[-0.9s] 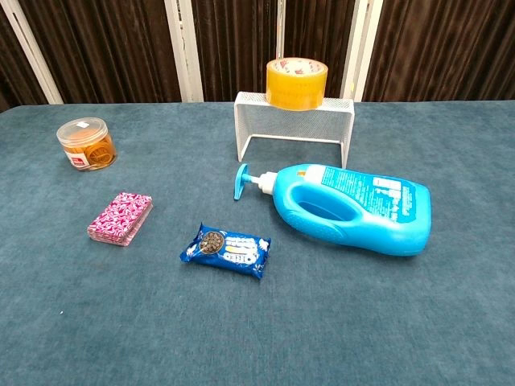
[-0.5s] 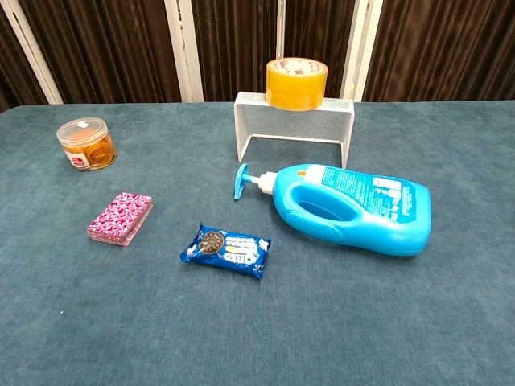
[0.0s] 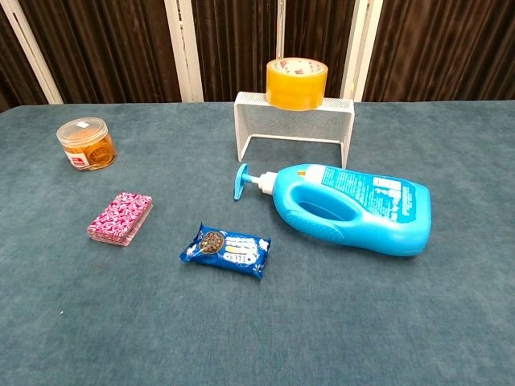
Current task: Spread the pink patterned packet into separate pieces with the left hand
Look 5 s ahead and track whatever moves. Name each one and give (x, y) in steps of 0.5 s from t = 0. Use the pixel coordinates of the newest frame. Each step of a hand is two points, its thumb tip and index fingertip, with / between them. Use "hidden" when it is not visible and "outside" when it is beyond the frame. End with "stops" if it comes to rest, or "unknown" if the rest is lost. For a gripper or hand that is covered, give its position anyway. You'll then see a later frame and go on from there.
pink patterned card stack: (120, 217) (120, 217) (120, 217) (120, 217) (120, 209) (89, 242) (73, 273) (75, 274) (76, 274) (74, 275) (71, 268)
pink patterned card stack: (121, 220) (121, 220) (121, 220) (121, 219) (122, 212) (94, 245) (83, 277) (84, 280) stops
left robot hand: outside (28, 232)/(78, 154) (86, 240)/(127, 176) (112, 242)/(144, 190) (112, 236)/(145, 184) (77, 274)/(126, 216) (64, 309)/(119, 251) (52, 313)/(117, 235) (49, 309)/(112, 235) (56, 310)/(110, 247) (50, 303)/(105, 245)

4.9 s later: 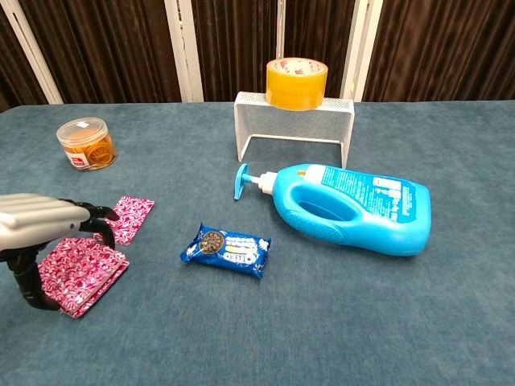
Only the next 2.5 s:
pink patterned card stack: (77, 273) (31, 240) (28, 240) (33, 239) (44, 236) (44, 236)
left robot hand: (57, 307)/(111, 249) (2, 274)/(63, 220) (1, 273)/(59, 221) (5, 266)/(63, 209) (12, 258)/(73, 191) outside

